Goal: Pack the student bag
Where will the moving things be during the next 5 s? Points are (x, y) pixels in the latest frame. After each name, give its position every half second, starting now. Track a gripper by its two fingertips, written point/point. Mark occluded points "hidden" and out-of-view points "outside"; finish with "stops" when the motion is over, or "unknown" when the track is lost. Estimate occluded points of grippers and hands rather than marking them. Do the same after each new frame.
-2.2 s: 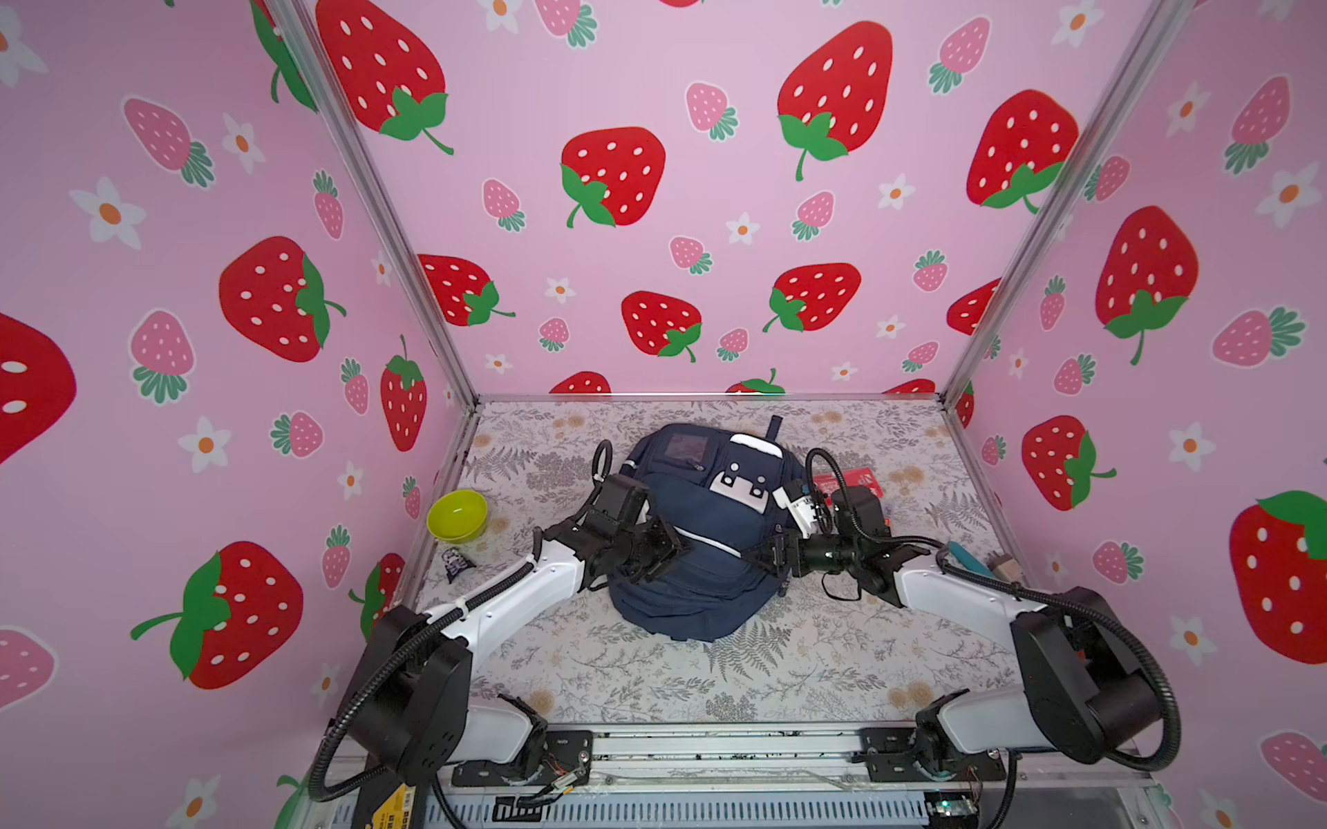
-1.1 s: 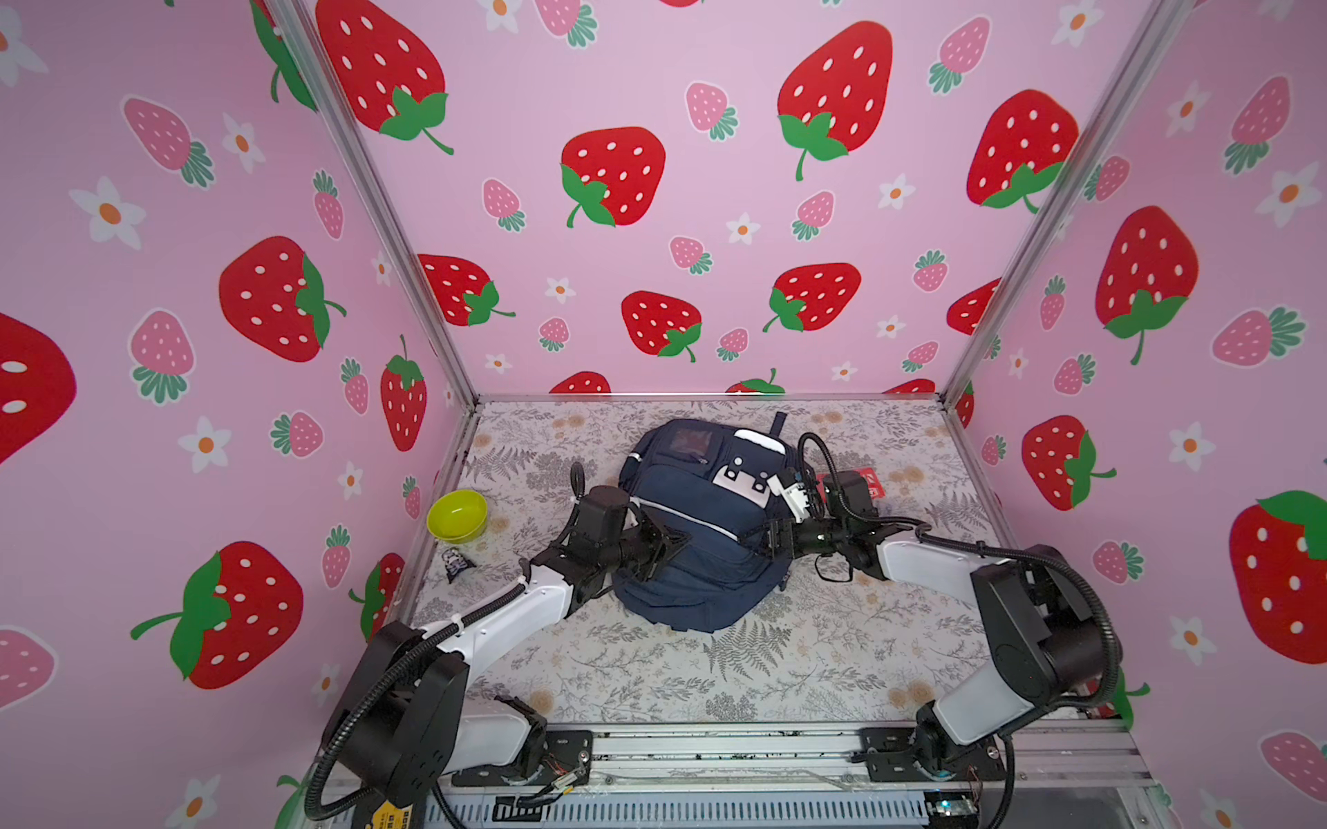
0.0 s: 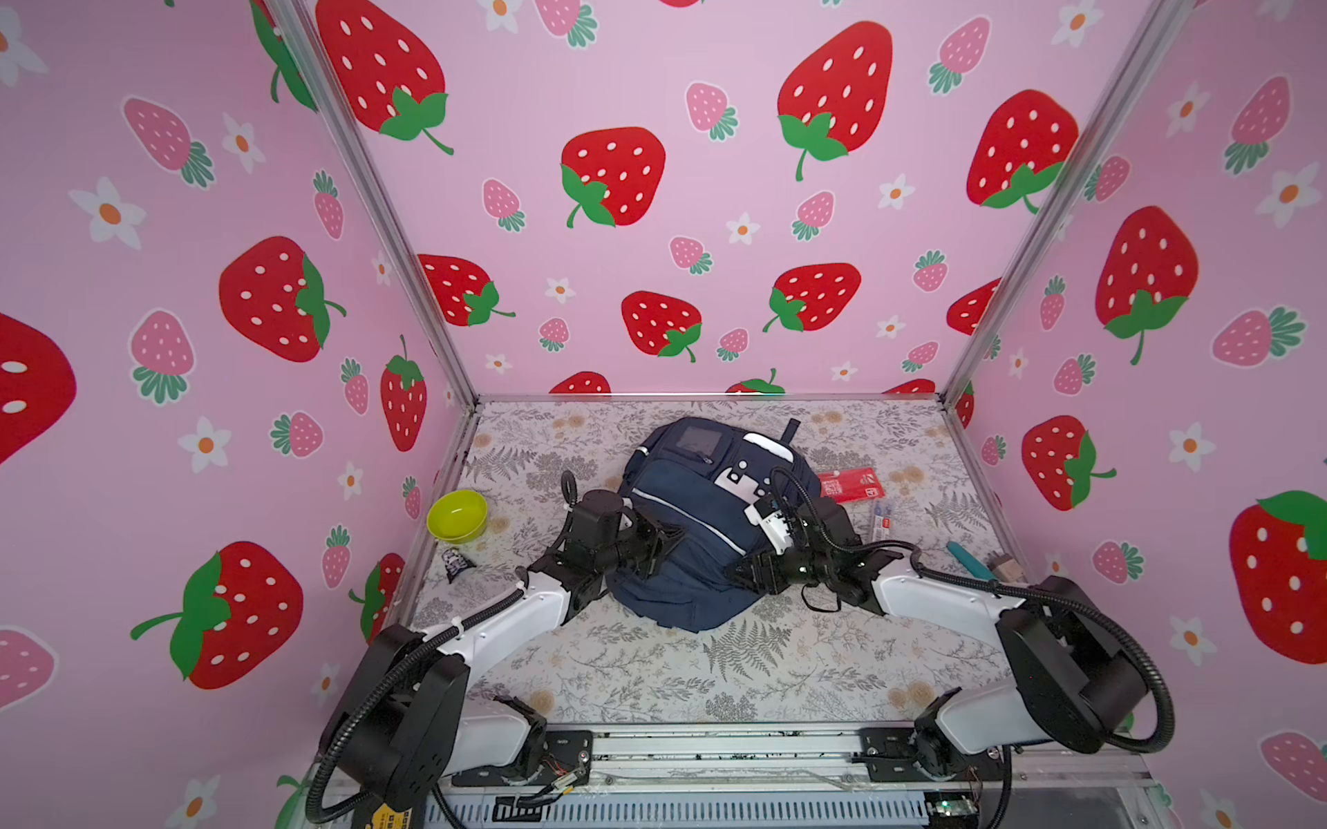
robot's left gripper: (686, 530)/(686, 528) (684, 529)/(684, 528) (685, 529)/(685, 528) (688, 533)/(689, 532) (689, 534)/(689, 532) (689, 539)/(692, 531) (625, 485)/(647, 471) (649, 497)/(650, 497) (650, 508)/(651, 505) (648, 539)/(661, 522) (669, 524)/(677, 510)
robot's right gripper: (724, 573)/(738, 567) (723, 574)/(736, 569) (714, 577)/(722, 573) (745, 572)/(765, 578) (731, 570)/(744, 572) (739, 579)/(740, 580) (743, 584)/(744, 584) (740, 583)/(741, 583) (645, 539)/(646, 539) (691, 555)/(692, 554) (701, 557)/(702, 557)

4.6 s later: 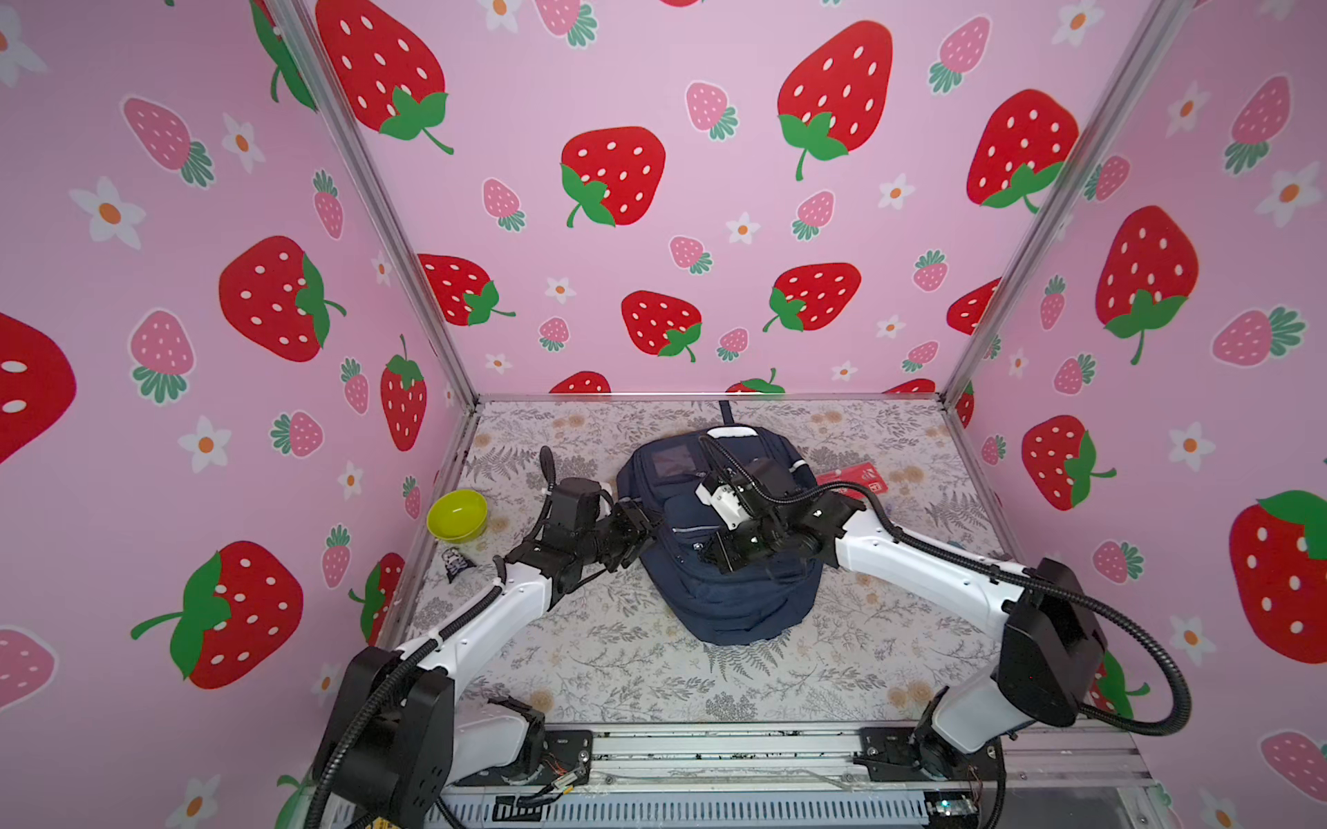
clear plastic stationery case: (881, 524) (881, 524) (881, 524) hidden hidden hidden hidden hidden (780, 482) (710, 494) (701, 497)
robot's left gripper: (652, 536)/(665, 517) (675, 518)/(679, 511) (677, 510)/(678, 508) (668, 516)/(669, 514) (658, 516)/(659, 514) (655, 522)/(663, 514) (651, 521)/(663, 511) (652, 520)/(663, 511) (668, 462)/(677, 447) (687, 471)/(697, 456) (701, 472)/(705, 466)
robot's right gripper: (700, 557)/(701, 557) (701, 556)/(702, 556) (672, 558)/(673, 558) (654, 562)/(680, 556) (832, 513)/(870, 525) (861, 534)/(895, 547) (864, 535)/(888, 544) (849, 534)/(869, 540) (772, 508)/(791, 506) (712, 525)/(726, 515) (709, 523)/(723, 512)

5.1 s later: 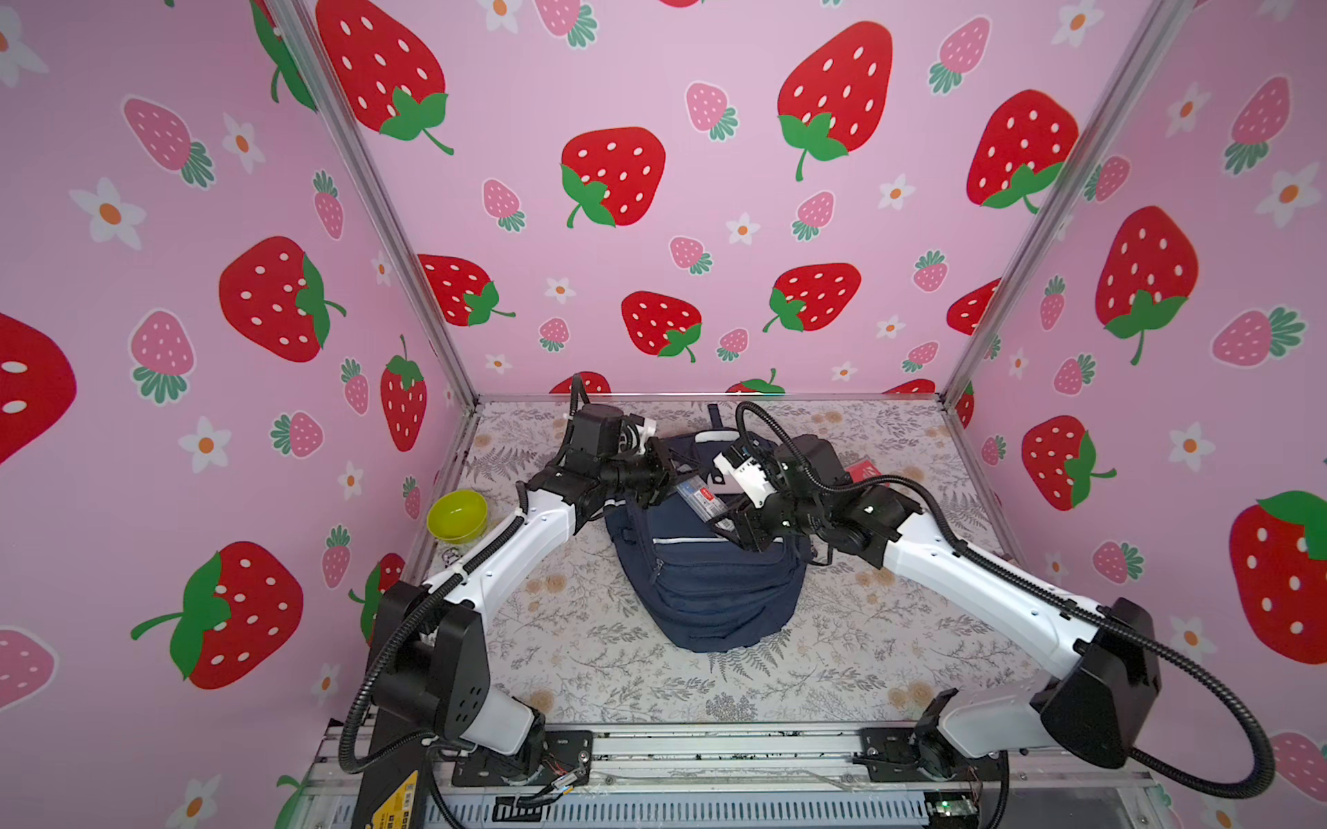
clear plastic stationery case: (701, 497) (697, 487) (697, 477) (701, 468) (732, 466) (786, 497) (821, 539) (821, 543) (809, 544) (761, 531) (743, 529)
robot's left gripper: (699, 473)/(703, 467) (677, 455)/(679, 449) (675, 448)/(675, 442) (676, 447)/(676, 440) (683, 462)/(691, 444) (716, 517)/(753, 532) (708, 537)/(732, 563) (714, 545)/(737, 572) (719, 521)/(719, 521) (714, 508)/(715, 509) (719, 509)/(720, 510)
robot's right gripper: (708, 524)/(722, 513) (725, 480)/(753, 476) (720, 472)/(731, 485) (721, 471)/(724, 477) (758, 466)/(761, 470) (849, 497)/(853, 502) (850, 539)/(855, 544) (850, 543)/(855, 548) (850, 548)/(855, 553) (788, 530)/(792, 534) (725, 505)/(743, 515)

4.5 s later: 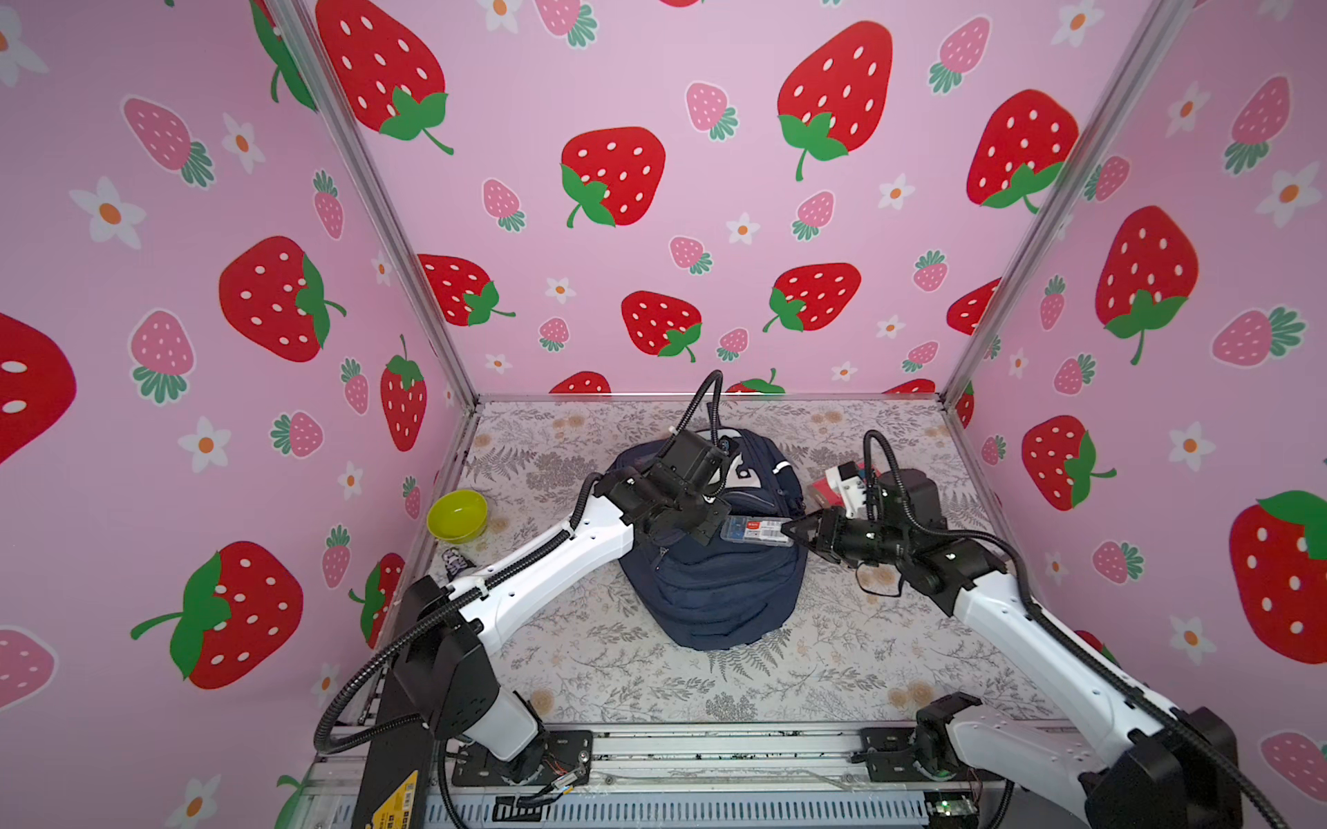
clear plastic stationery case: (757, 531) (742, 529) (726, 528) (711, 526) (711, 526) (711, 526) (711, 526) hidden hidden hidden hidden
flat red packet: (848, 487) (847, 488) (845, 488) (844, 489) (841, 488) (839, 488) (838, 489) (826, 454) (737, 458) (700, 463) (687, 461)
robot's left gripper: (714, 508)/(715, 509) (718, 509)/(719, 509) (720, 521)/(721, 522) (717, 520)/(718, 521) (717, 524)/(719, 525) (718, 526)/(719, 526) (718, 528)/(720, 529) (716, 527)/(719, 529) (682, 461)/(702, 457) (678, 471)/(685, 463) (658, 454)/(658, 453)
robot's right gripper: (783, 530)/(787, 533) (728, 504)/(747, 514) (848, 484)/(868, 497) (832, 466)/(850, 479) (816, 465)/(831, 473) (802, 473)/(822, 479) (813, 487)/(822, 489) (825, 490)/(825, 490) (753, 485)/(753, 485) (708, 528)/(708, 528) (711, 511)/(743, 495)

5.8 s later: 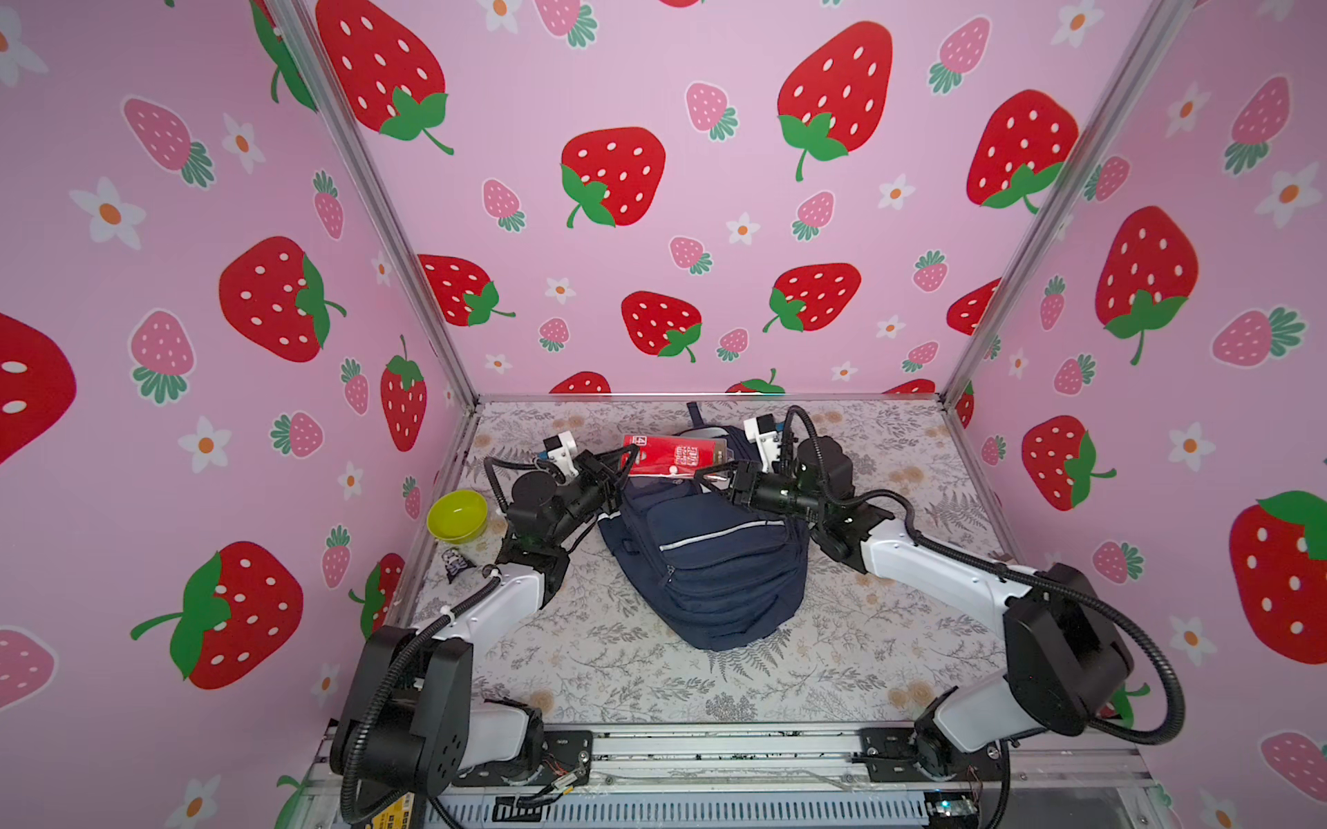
flat red packet: (676, 456) (682, 454) (800, 441) (799, 472) (798, 502) (796, 533) (759, 528) (722, 524) stops
robot's left gripper: (636, 448)/(636, 448) (643, 459)/(644, 455) (695, 483)/(714, 480) (729, 548)/(750, 565) (724, 551)/(730, 558) (706, 506)/(707, 507) (724, 510)/(725, 510) (716, 512)/(717, 512) stops
robot's right gripper: (697, 474)/(702, 480) (708, 469)/(708, 469) (819, 457)/(819, 457) (853, 525)/(853, 525) (850, 541)/(850, 541) (823, 547)/(823, 547) (768, 556)/(768, 556) (726, 531)/(726, 531) (728, 524)/(728, 524) (745, 524)/(745, 525) (722, 498)/(741, 508)

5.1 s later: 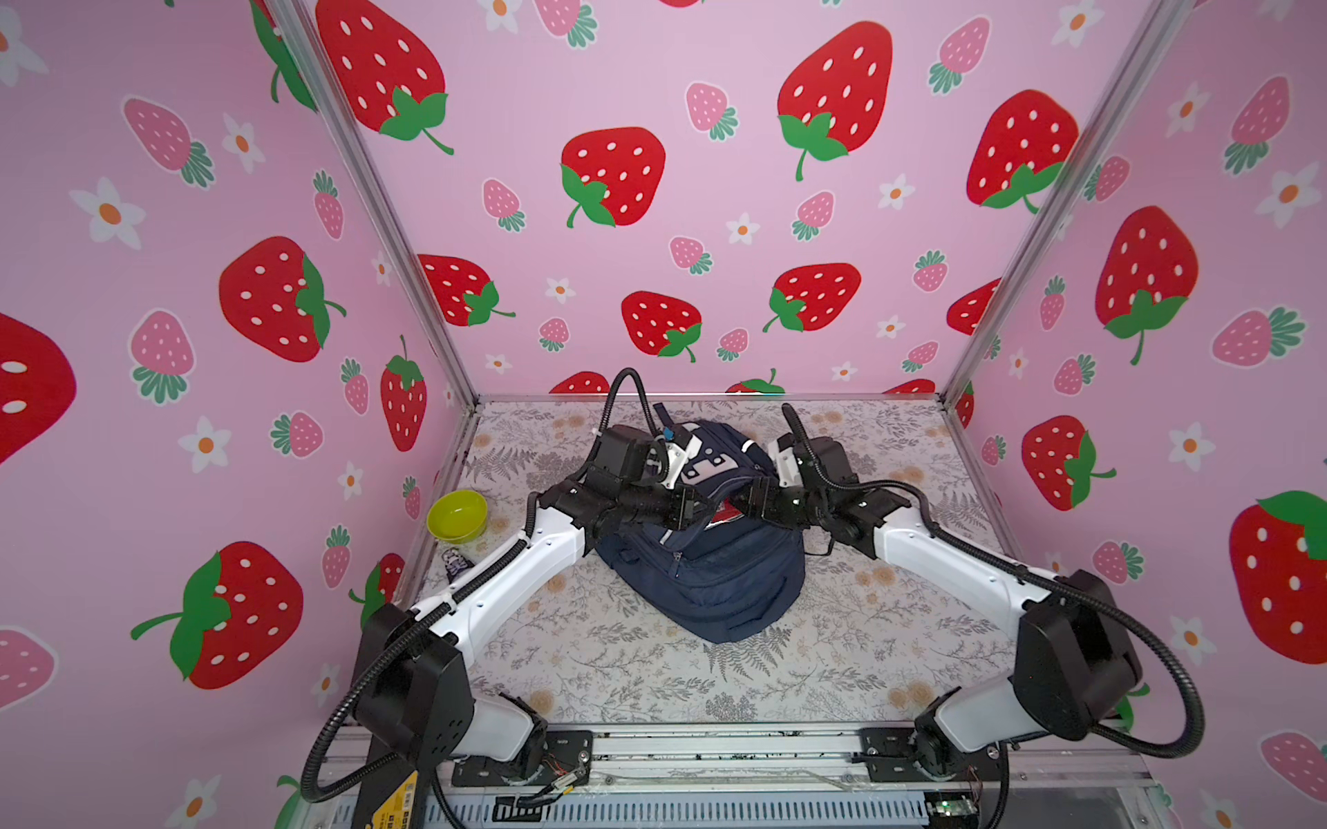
robot's left gripper: (714, 506)/(715, 506) (716, 506)/(717, 507) (715, 508)/(716, 508) (695, 493)/(709, 493) (652, 551)/(665, 543) (647, 561)/(659, 549) (661, 551)/(668, 540) (669, 544)/(670, 541) stops
robot's right gripper: (731, 497)/(750, 506) (739, 513)/(744, 514) (734, 507)/(742, 509) (754, 509)/(770, 512) (741, 568)/(759, 568) (673, 582)/(698, 578) (667, 577)/(694, 574) (669, 569)/(694, 568) (679, 568)/(697, 568) stops

